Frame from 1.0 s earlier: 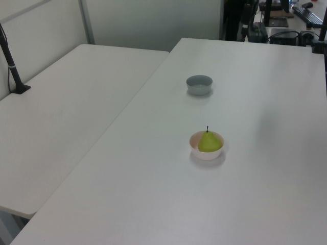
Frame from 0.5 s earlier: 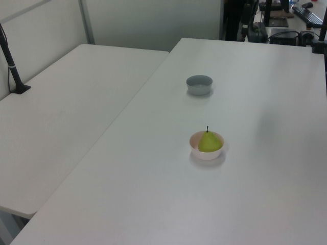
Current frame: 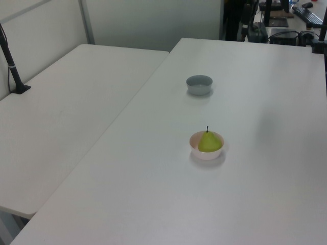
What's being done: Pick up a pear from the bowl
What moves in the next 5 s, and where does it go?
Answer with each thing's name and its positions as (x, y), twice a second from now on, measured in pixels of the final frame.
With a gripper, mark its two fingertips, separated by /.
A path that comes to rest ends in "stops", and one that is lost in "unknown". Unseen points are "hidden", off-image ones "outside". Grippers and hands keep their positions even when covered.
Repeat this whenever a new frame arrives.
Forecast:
green pear: (209, 142) (209, 142) (209, 142) (209, 142) (209, 142) (209, 142) (209, 142) (209, 142) (209, 142) (209, 141) (208, 126)
gripper: (250, 26)/(244, 35) (248, 27)/(245, 36) (242, 31)/(244, 40) (229, 51)/(227, 61) (215, 86)/(211, 98) (215, 112)/(213, 127) (213, 129)/(212, 144) (211, 133)/(209, 147) (210, 137)/(209, 146) (209, 135)/(209, 145) (208, 121)/(206, 130)

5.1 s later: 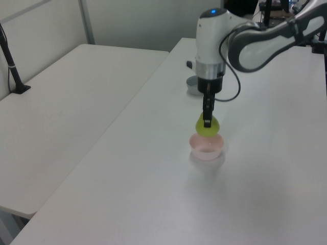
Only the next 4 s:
green pear: (207, 124) (218, 85) (230, 56) (235, 55) (235, 68) (233, 83) (232, 87) stops
gripper: (209, 117)/(207, 126) (219, 80)/(218, 88) (231, 48)/(230, 55) (237, 46)/(236, 52) (236, 61)/(234, 67) (236, 79)/(234, 85) (235, 80)/(231, 88) (237, 57)/(233, 66) (257, 27)/(254, 34)

